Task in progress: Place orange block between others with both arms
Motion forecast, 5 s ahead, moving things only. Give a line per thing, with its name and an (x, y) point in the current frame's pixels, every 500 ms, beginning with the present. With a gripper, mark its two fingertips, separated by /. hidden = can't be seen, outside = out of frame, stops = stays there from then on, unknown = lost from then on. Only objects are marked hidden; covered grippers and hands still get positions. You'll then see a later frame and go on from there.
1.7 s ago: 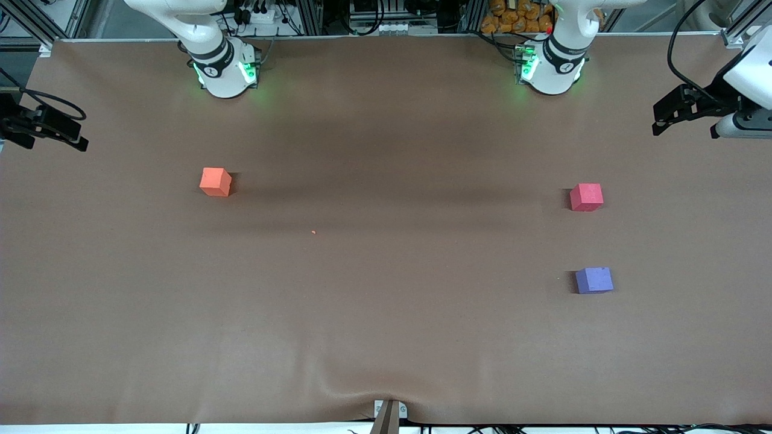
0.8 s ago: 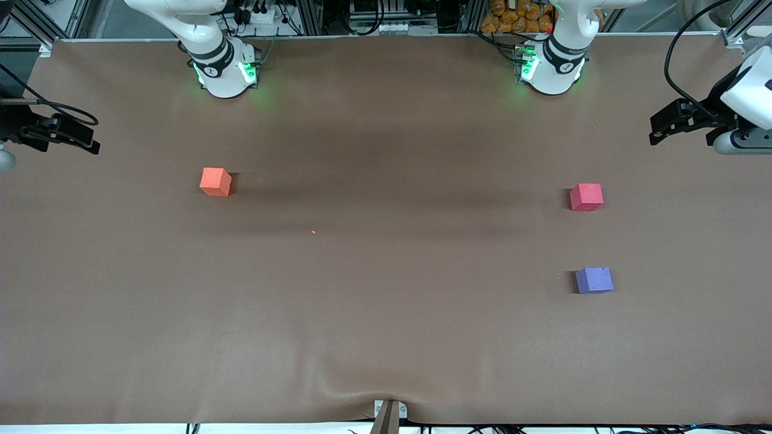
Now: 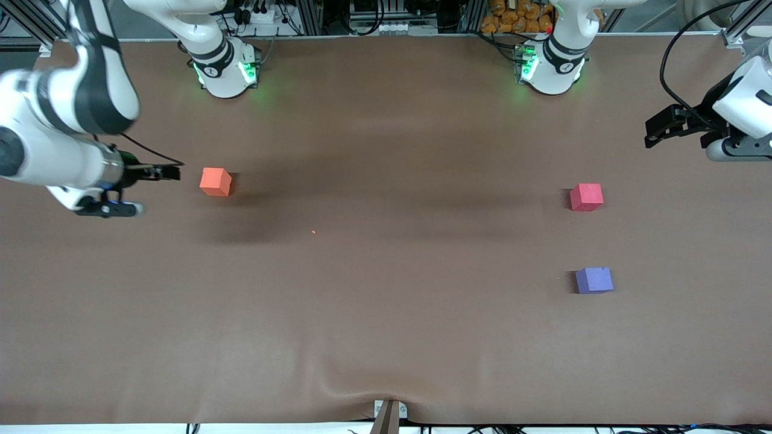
orange block: (216, 182) (216, 182) (216, 182) (216, 182) (217, 186) (240, 205) (300, 230) (355, 238) (375, 240) (381, 241) (381, 241)
robot's left gripper: (648, 144)/(699, 143) (649, 146)/(701, 146) (650, 147)/(702, 147) (649, 148)/(701, 148) (647, 151)/(699, 151) (647, 153)/(698, 153) (645, 153)/(696, 153) (639, 159)/(689, 159) (609, 182)/(657, 185) (557, 213)/(599, 216) (478, 228)/(516, 226)
robot's right gripper: (142, 176)/(178, 176) (186, 178)/(217, 176) (198, 178)/(228, 177) (199, 179)/(229, 177) (205, 180)/(229, 179) (215, 205)/(232, 203) (289, 231)/(306, 228) (354, 229)/(370, 228) (367, 235)/(384, 233) (360, 239)/(392, 234) (302, 250)/(338, 249)

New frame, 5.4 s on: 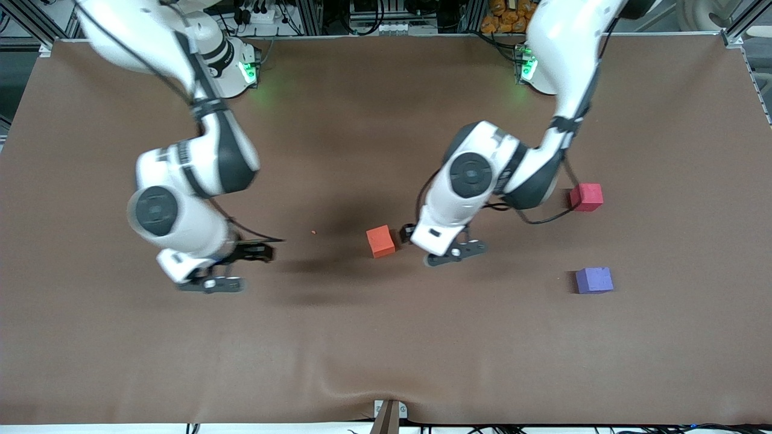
orange block: (381, 241) (381, 241) hidden hidden hidden (472, 247) (565, 244) (579, 243) (591, 242) stops
robot's left gripper: (411, 240)/(446, 231) (379, 248)/(410, 238) (370, 248)/(401, 239) (368, 249)/(396, 240) (380, 247)/(398, 241) (463, 256)/(483, 249) (558, 252)/(579, 248) (614, 247)/(633, 246) (594, 244)/(612, 244) (586, 246)/(605, 247) (583, 245)/(601, 246)
robot's right gripper: (228, 259)/(266, 259) (152, 234)/(189, 232) (100, 193)/(138, 194) (70, 167)/(113, 173) (43, 164)/(89, 164) (36, 162)/(83, 162) (38, 162)/(85, 162) (44, 164)/(91, 163) (47, 166)/(93, 165) stops

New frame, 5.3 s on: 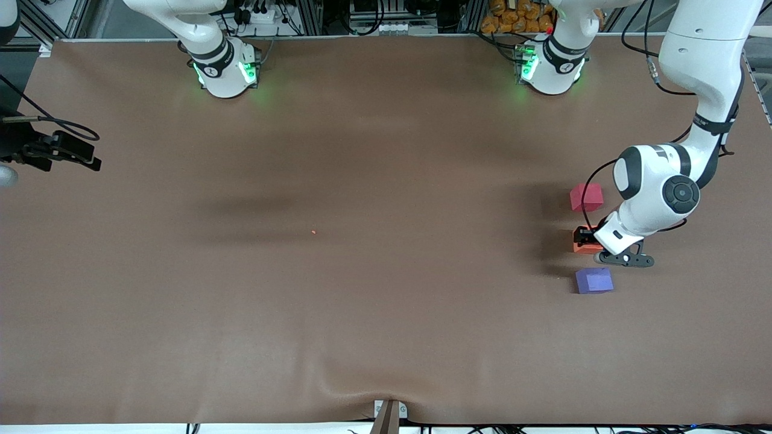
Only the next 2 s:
robot's left gripper: (579, 244)/(597, 246) (576, 244)/(603, 246) (604, 251)/(640, 253) (654, 227)/(699, 228) (663, 179)/(714, 182)

